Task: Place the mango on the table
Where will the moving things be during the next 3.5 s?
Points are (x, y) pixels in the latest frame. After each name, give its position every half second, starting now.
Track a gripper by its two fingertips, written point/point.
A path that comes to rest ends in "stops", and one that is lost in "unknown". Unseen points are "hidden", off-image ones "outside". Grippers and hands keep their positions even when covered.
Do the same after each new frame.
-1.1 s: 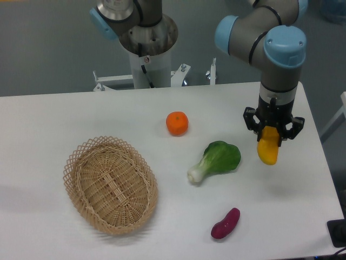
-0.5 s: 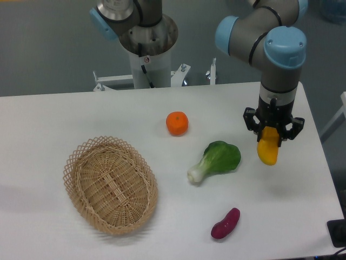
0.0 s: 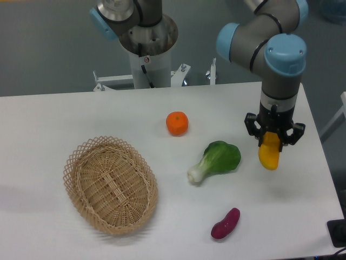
yellow mango: (270, 149) (279, 163) (286, 178) (277, 190) (266, 192) stops
gripper: (270, 147)/(256, 144) (279, 160)/(266, 157) (286, 175)/(273, 173) (278, 191)/(265, 188) (263, 192)/(251, 188) (279, 191)/(250, 183) (303, 183)/(270, 178) (324, 144)/(290, 136)

